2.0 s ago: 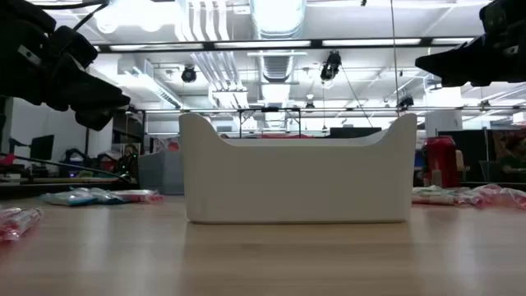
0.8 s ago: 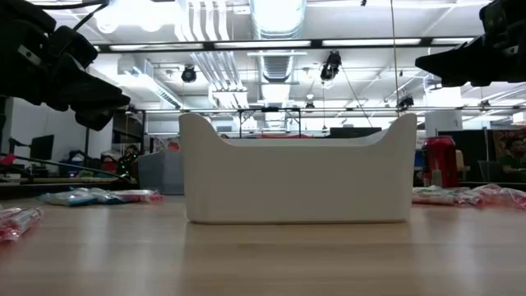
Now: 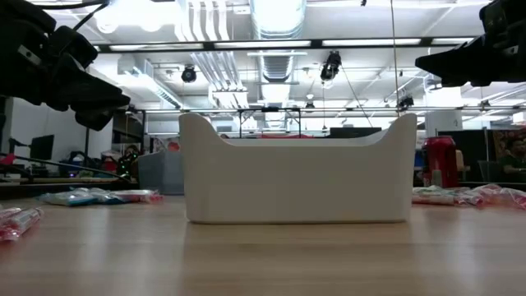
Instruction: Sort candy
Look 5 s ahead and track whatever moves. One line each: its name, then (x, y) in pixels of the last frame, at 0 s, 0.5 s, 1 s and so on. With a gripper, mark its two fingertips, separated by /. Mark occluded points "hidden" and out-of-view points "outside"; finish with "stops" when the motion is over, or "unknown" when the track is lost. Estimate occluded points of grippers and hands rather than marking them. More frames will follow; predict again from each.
robot's left gripper: (125, 103)/(120, 98) (125, 103)/(120, 98) (125, 103)/(120, 98) (125, 103)/(120, 98) (141, 48)/(137, 39) (147, 28)/(143, 19) (168, 63)/(166, 52) (105, 117)/(100, 111) (73, 160)/(58, 154) (75, 179)/(58, 181) (70, 195)/(53, 202)
robot's right gripper: (417, 76)/(415, 76) (417, 76)/(415, 76) (417, 76)/(415, 76) (417, 76)/(415, 76) (414, 66)/(413, 68) (408, 46)/(408, 48) (416, 52)/(417, 54) stops

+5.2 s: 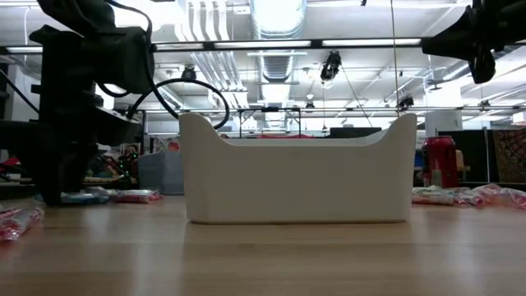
white and blue Hershey's bar: (66, 198) (60, 189) (111, 138) (241, 65) (258, 83) hidden hidden hidden hidden hidden hidden
robot's left gripper: (67, 199)/(51, 205) (60, 194)/(59, 194) (109, 148)/(108, 147) (261, 29)/(261, 27) (253, 104)/(253, 102) (252, 108)/(251, 99) (245, 102)/(241, 90) (208, 67)/(200, 54) (200, 42)/(194, 30) stops
robot's right gripper: (417, 55)/(417, 57) (417, 53)/(418, 55) (417, 52)/(418, 55) (417, 53)/(418, 55) (417, 52)/(418, 54) (417, 52)/(417, 54) (417, 52)/(417, 55) (422, 109)/(424, 111) (448, 164)/(449, 165) (428, 171)/(429, 172) (430, 190)/(433, 190)

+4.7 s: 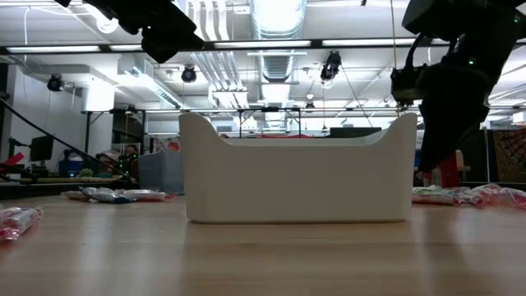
red-wrapped candy roll: (433, 200) (433, 200) (430, 199) (420, 176) (360, 132) (322, 124) hidden hidden hidden hidden hidden
robot's left gripper: (198, 44)/(192, 32) (198, 44)/(192, 32) (198, 44)/(192, 33) (198, 44)/(192, 33) (201, 40)/(195, 28) (201, 39)/(196, 27) (183, 62)/(178, 50) (156, 92)/(152, 82) (151, 105)/(146, 95) (106, 131)/(99, 121) (69, 152)/(59, 140)
robot's right gripper: (425, 171)/(427, 173) (428, 200)/(430, 199) (426, 204)/(426, 204) (410, 172)/(410, 172) (355, 126)/(355, 126) (321, 114)/(322, 114) (306, 144)/(306, 144) (294, 148)/(295, 147) (295, 123)/(297, 123) (312, 69)/(312, 73) (350, 57)/(347, 64)

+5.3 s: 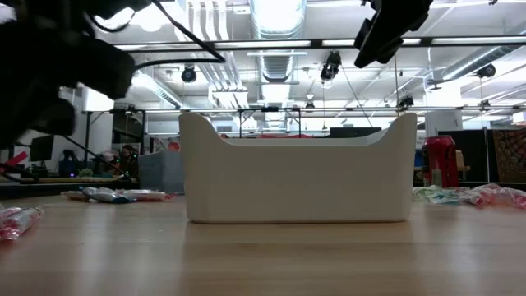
white and blue Hershey's bar: hidden hidden hidden hidden hidden hidden (62, 32) (197, 8) (237, 14) (234, 19) (230, 28)
robot's left gripper: outside outside outside outside outside outside (70, 37)/(68, 36) (217, 17)/(217, 17) (249, 13)/(250, 12) (240, 30)/(241, 30) (232, 44)/(233, 44)
robot's right gripper: (364, 57)/(360, 65) (359, 54)/(354, 62) (354, 59)/(350, 66) (350, 71)/(347, 76) (351, 72)/(348, 77) (352, 75)/(349, 80) (299, 39)/(297, 46) outside outside outside outside/(255, 6)

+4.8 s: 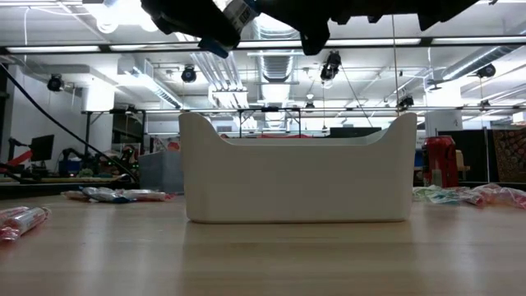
white and blue Hershey's bar: (229, 26) (230, 30) (245, 12) (248, 6) (270, 52) (317, 109) hidden hidden hidden hidden hidden
robot's left gripper: (233, 41)/(233, 41) (233, 45)/(233, 45) (251, 25)/(251, 24) (253, 21)/(253, 20) (205, 56)/(204, 50) (68, 94)/(50, 81) outside outside outside outside outside
robot's right gripper: outside/(255, 7) outside/(256, 15) outside/(248, 2) outside (257, 21)/(257, 23) (321, 115)/(321, 117) (324, 97)/(325, 110) (323, 34)/(323, 55) (330, 34)/(328, 54) (328, 29)/(326, 49) (323, 31)/(322, 50)

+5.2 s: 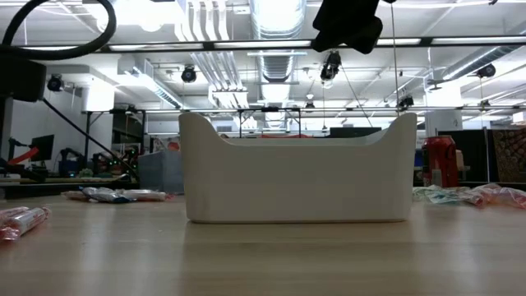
red-wrapped candy roll: hidden (8, 148) (75, 21) (114, 38) (153, 24) (182, 37) (205, 38) (224, 30) (232, 30) (230, 35) (229, 40)
robot's left gripper: outside (2, 143)/(2, 143) (104, 13)/(103, 11) (135, 42)/(134, 41) (165, 10)/(165, 9) (192, 33)/(192, 32) (217, 29)/(217, 28) (229, 21)/(229, 20) (235, 22)/(235, 21) (234, 25)/(235, 17) (234, 29)/(235, 25)
robot's right gripper: (317, 34)/(317, 51) (281, 24)/(284, 36) outside (238, 27)/(241, 34) (240, 38)/(241, 45) (240, 36)/(241, 47) (230, 46)/(233, 60) (226, 36)/(229, 50) (225, 34)/(227, 43) (227, 40)/(227, 40) (231, 50)/(231, 51)

